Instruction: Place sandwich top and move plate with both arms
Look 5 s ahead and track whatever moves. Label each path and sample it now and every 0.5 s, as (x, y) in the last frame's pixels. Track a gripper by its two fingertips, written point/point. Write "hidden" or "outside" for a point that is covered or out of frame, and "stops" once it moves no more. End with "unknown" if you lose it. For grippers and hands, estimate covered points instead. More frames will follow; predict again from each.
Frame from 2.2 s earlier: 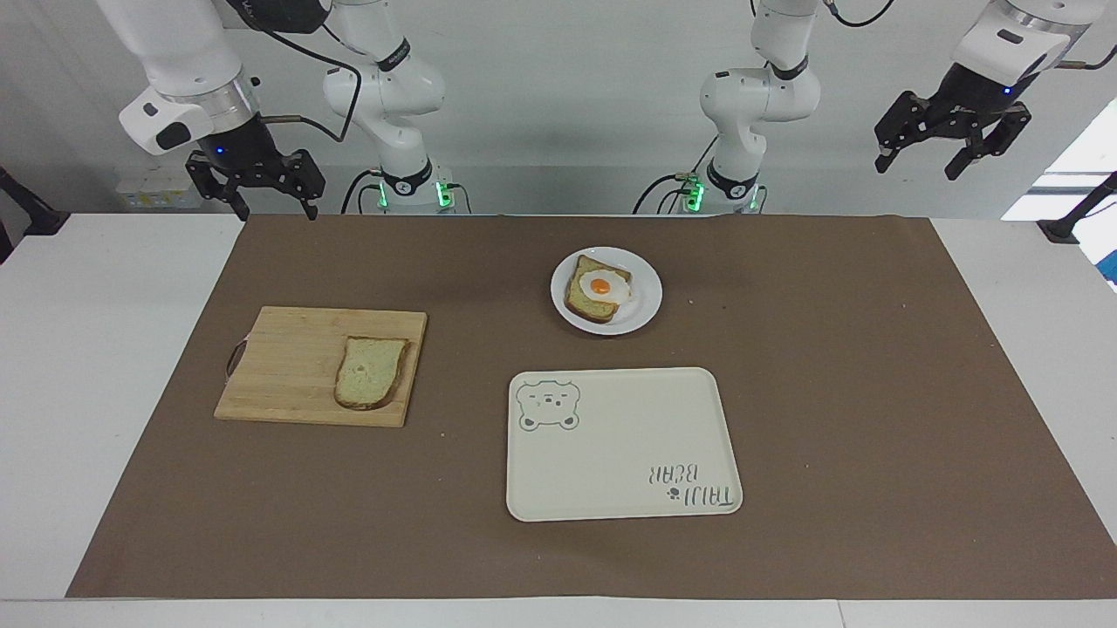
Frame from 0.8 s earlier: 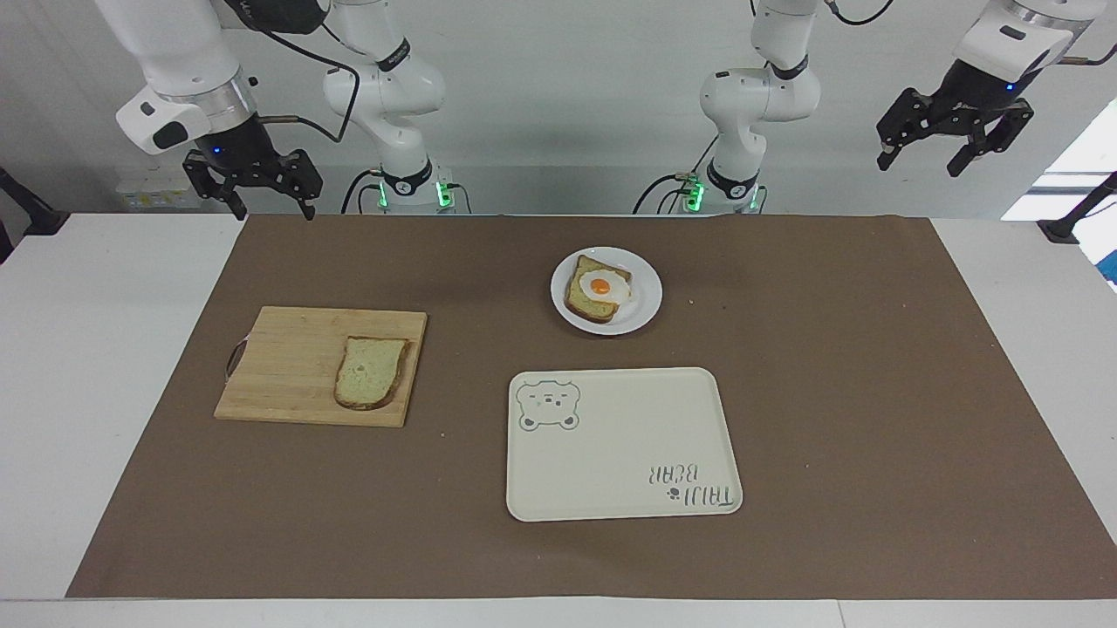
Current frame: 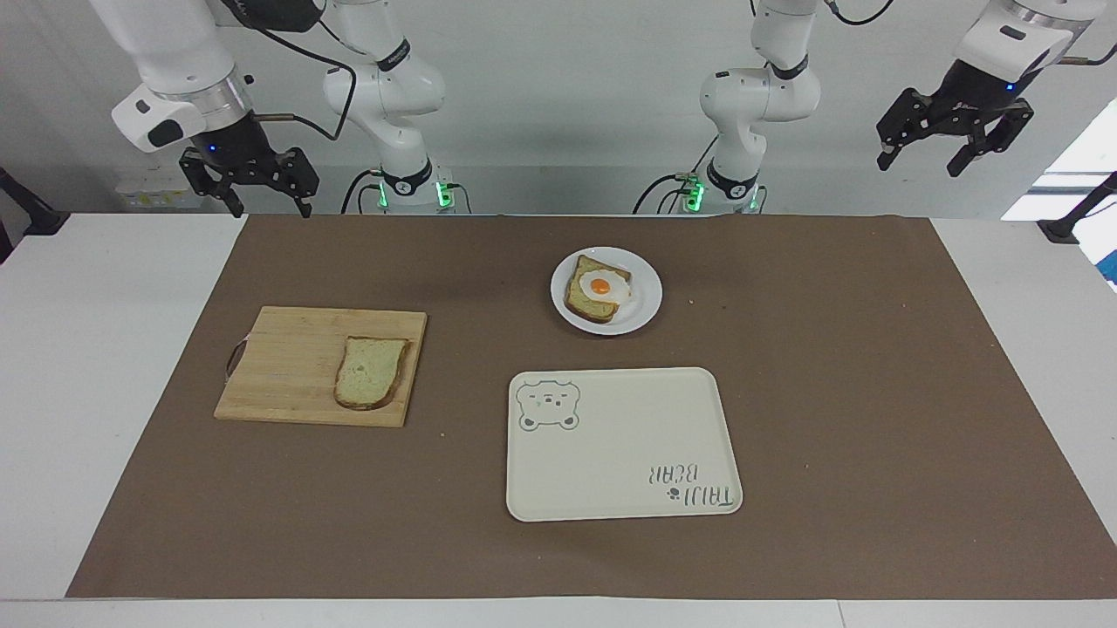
robot's right gripper: (241, 213)/(305, 213) (242, 213)/(305, 213) (242, 213)/(305, 214) (242, 213)/(305, 214) (244, 225)/(307, 225) (257, 267)/(319, 266) (273, 314)/(332, 313) (282, 330)/(339, 329) (305, 366)/(357, 359) (315, 376)/(363, 368) (324, 378)/(370, 369)

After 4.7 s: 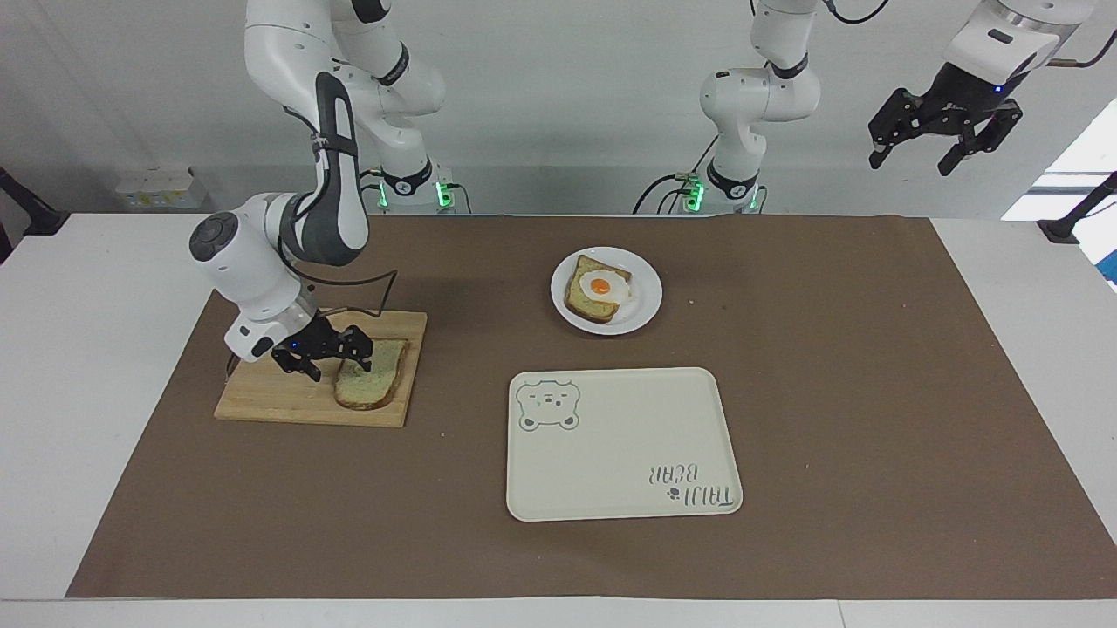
plain bread slice: (370, 372) (370, 372) (370, 372) (371, 372) (370, 366) (374, 346) (396, 314) (443, 296) (506, 297) (561, 291) (595, 281)
robot's right gripper: (319, 377)/(366, 368) (326, 376)/(371, 367) (336, 377)/(366, 371) (345, 375)/(349, 375) (346, 373)/(348, 372) (340, 353)/(342, 353) (370, 315)/(372, 314) (416, 300)/(418, 300) (482, 300)/(484, 299) (534, 292)/(536, 292) (567, 282)/(570, 281)

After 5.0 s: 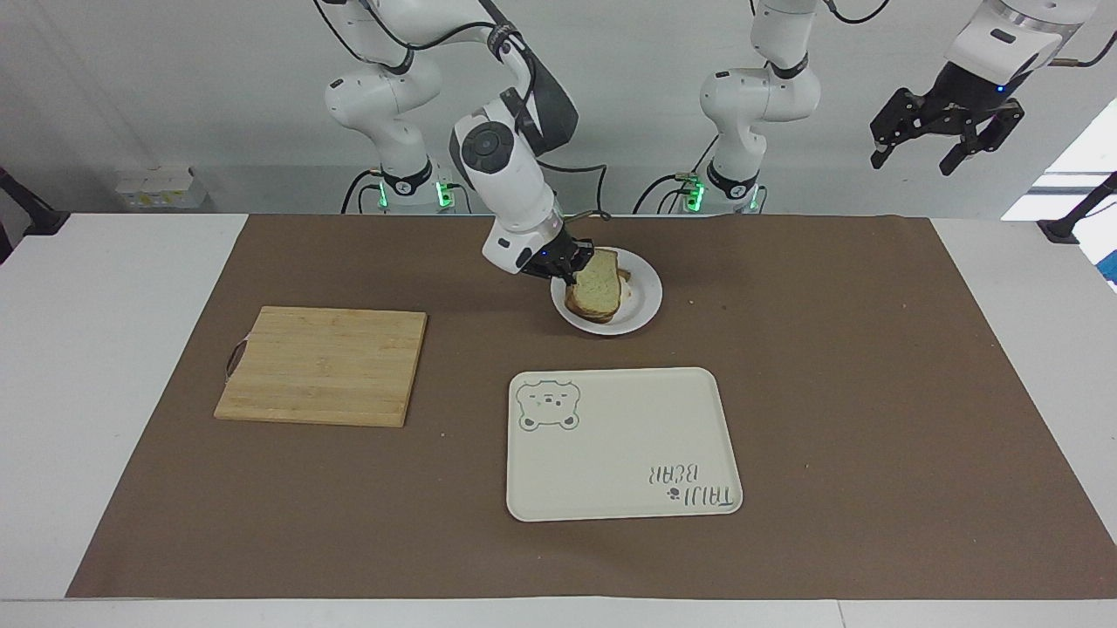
robot's left gripper: (879, 163)/(943, 168) (879, 163)/(943, 168) (879, 163)/(943, 168) (880, 163)/(944, 168) (878, 163)/(942, 168) (868, 163)/(932, 170) (833, 184)/(890, 196) (755, 234)/(801, 249) (707, 246)/(746, 265) (687, 258)/(718, 280) (670, 272)/(693, 295)
robot's right gripper: (568, 282)/(570, 281) (580, 278)/(582, 278) (588, 291)/(590, 290) (566, 298)/(596, 292) (498, 293)/(547, 285) (435, 280)/(486, 272) (350, 268)/(403, 264) (292, 268)/(344, 267) (262, 262)/(318, 263) (220, 223)/(285, 225) (219, 206)/(286, 207)

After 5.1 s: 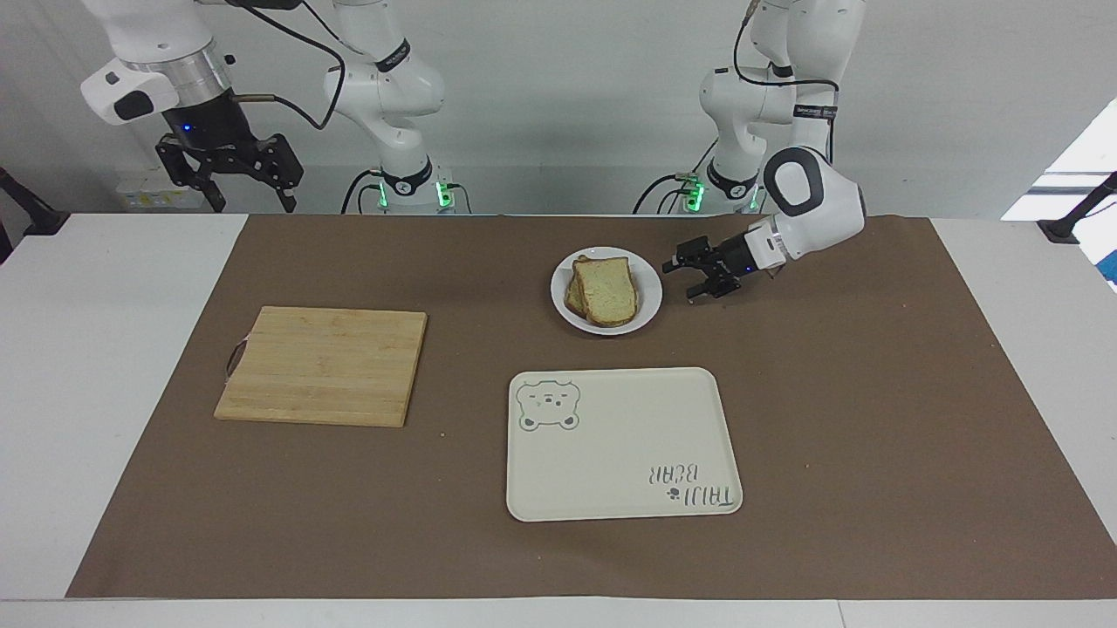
plain bread slice: (606, 290) (606, 290) (606, 290) (604, 287) (601, 282) (614, 280) (638, 295) (669, 335) (674, 376) (644, 417) (641, 429)
white round plate: (606, 290) (606, 290) (606, 290) (604, 288) (602, 284) (607, 287) (629, 303) (659, 344) (662, 383) (635, 425) (634, 438)
bread slice with fried egg: (599, 290) (599, 290) (599, 290) (597, 288) (593, 284) (596, 283) (615, 298) (645, 340) (648, 380) (619, 422) (618, 434)
robot's left gripper: (663, 272)/(685, 295) (648, 278)/(665, 299) (642, 279)/(655, 297) (639, 277)/(647, 289) (642, 283)/(643, 285) (647, 285)/(647, 286) (669, 301)/(670, 302) (705, 338)/(705, 339) (713, 373)/(713, 374) (682, 413)/(682, 413) (684, 423)/(684, 423)

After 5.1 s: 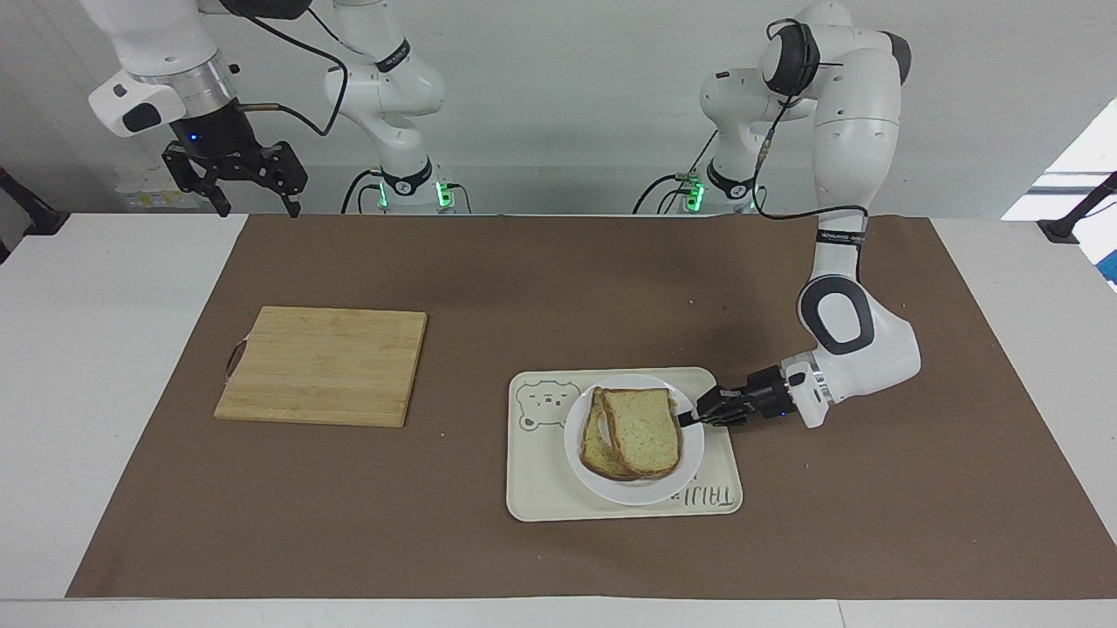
plain bread slice: (640, 431) (618, 429) (620, 427) (628, 429) stops
white round plate: (634, 440) (611, 436) (613, 436) stops
robot's left gripper: (682, 423)/(683, 423) (658, 420)/(659, 420) (660, 418)/(660, 419) (666, 418)/(667, 418) (681, 411)/(690, 414) (723, 384)/(742, 395) (805, 354)/(842, 370) (862, 298)/(926, 318) (888, 244)/(959, 261) (880, 156)/(948, 172) (874, 152)/(940, 163)

